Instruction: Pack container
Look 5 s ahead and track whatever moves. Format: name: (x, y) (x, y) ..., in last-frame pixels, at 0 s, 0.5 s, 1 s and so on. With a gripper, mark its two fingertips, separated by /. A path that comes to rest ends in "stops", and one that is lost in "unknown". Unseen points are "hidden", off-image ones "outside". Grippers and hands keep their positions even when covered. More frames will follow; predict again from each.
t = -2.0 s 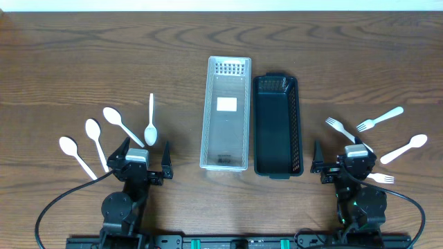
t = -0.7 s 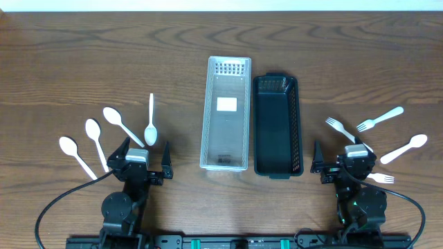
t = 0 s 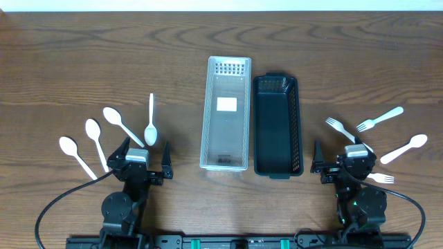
black plastic basket: (278, 126) (278, 126) (278, 126) (278, 126) (278, 126) (278, 126) (278, 125) (277, 115) (277, 112) (275, 112) (272, 112)
robot's left gripper: (129, 138)/(166, 143) (129, 138)/(166, 143) (129, 143)/(165, 145) (119, 128)/(159, 128) (137, 131)/(153, 131) stops
robot's right gripper: (317, 141)/(355, 138) (317, 141)/(355, 138) (317, 138)/(352, 137) (321, 107)/(360, 105) (305, 152)/(305, 152) (282, 182)/(282, 182) (278, 188)/(278, 188) (279, 173)/(279, 173) (286, 132)/(286, 132) (314, 118)/(314, 118) (296, 119)/(296, 119)

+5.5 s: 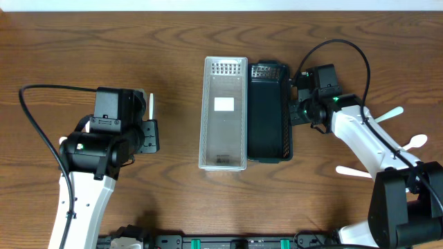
white plastic fork: hidden (349, 136) (349, 136) (349, 136) (349, 136) (349, 136) (348, 138) (346, 133) (344, 123) (295, 96) (272, 100)
robot's right gripper: (292, 111)/(292, 111) (298, 107)/(309, 105) (345, 109)/(382, 102) (330, 131)/(356, 122) (326, 134)/(348, 125) (330, 129)/(342, 124) (329, 127)/(338, 123) (335, 127)/(339, 125) (334, 120)/(339, 118) (292, 58)/(299, 57) (268, 104)/(274, 104)

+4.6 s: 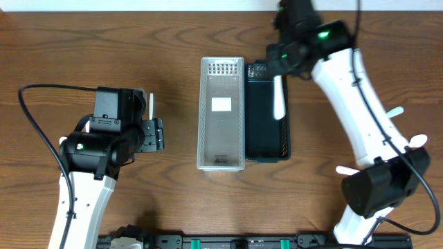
white plastic fork: (278, 87) (269, 104) (261, 122) (260, 125) stops
pale mint plastic fork: (380, 119) (380, 119) (380, 119) (380, 119) (380, 119) (380, 119) (380, 119) (380, 118) (377, 108) hidden (270, 103)
robot's right gripper: (272, 66)/(278, 66) (266, 104)/(275, 105) (291, 46)/(326, 58) (375, 88)/(391, 118) (359, 109)/(375, 135) (359, 110)/(375, 133) (359, 115)/(374, 135) (365, 122)/(369, 128) (363, 120)/(368, 124) (299, 70)/(306, 72) (261, 116)/(268, 116)

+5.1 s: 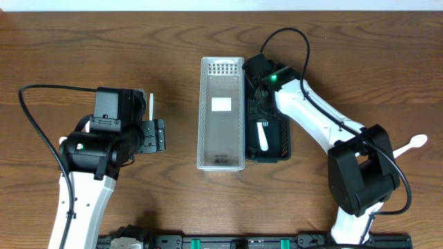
white wide-handled plastic spoon: (404, 149) (404, 149) (404, 149) (404, 149) (404, 149) (404, 148) (403, 146) (355, 89) (284, 98) (268, 115) (268, 118)
robot's right gripper: (261, 116)/(268, 117) (269, 96)/(285, 98) (411, 83)/(430, 109) (405, 132)/(421, 156) (401, 135)/(416, 156) (404, 142)/(410, 149) (405, 145)/(406, 147) (361, 68)/(363, 69) (273, 93)/(274, 93) (259, 105)/(271, 106) (281, 52)/(315, 63)

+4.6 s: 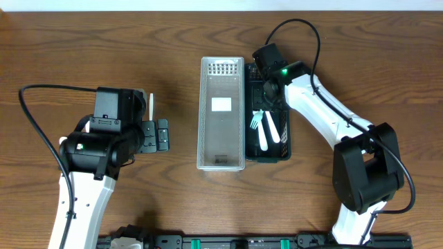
white plastic fork: hidden hidden hidden (365, 174) (365, 172) (365, 169) (342, 140) (319, 110) (296, 81) (266, 117) (267, 124)
robot's right gripper: (256, 104)/(273, 104) (324, 44)/(355, 66) (400, 120)/(402, 155) (372, 147)/(372, 178) (368, 157)/(368, 177) (368, 166)/(368, 172) (368, 168)/(368, 170) (372, 107)/(374, 109) (293, 77)/(295, 77) (266, 104)/(272, 104) (269, 79)/(283, 79)

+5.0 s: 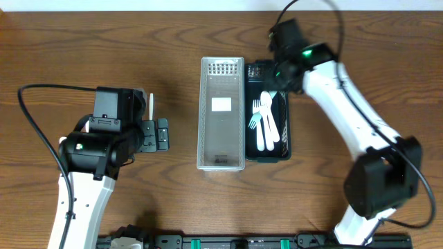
white thin-handled plastic spoon: (151, 120) (151, 120) (151, 120) (151, 120) (151, 120) (152, 120) (158, 117) (187, 111) (222, 114) (222, 126) (222, 127)
robot's left gripper: (126, 130)/(164, 130) (115, 111)/(152, 108) (131, 118)/(162, 119) (140, 124)/(169, 124) (145, 122)/(163, 122) (151, 122)/(156, 122) (153, 126)/(154, 126) (195, 99)/(196, 99) (224, 115)/(224, 115) (211, 115)/(233, 118) (109, 102)/(142, 80)
robot's right gripper: (269, 79)/(283, 79) (356, 70)/(377, 80) (356, 88)/(376, 98) (356, 88)/(376, 97) stops

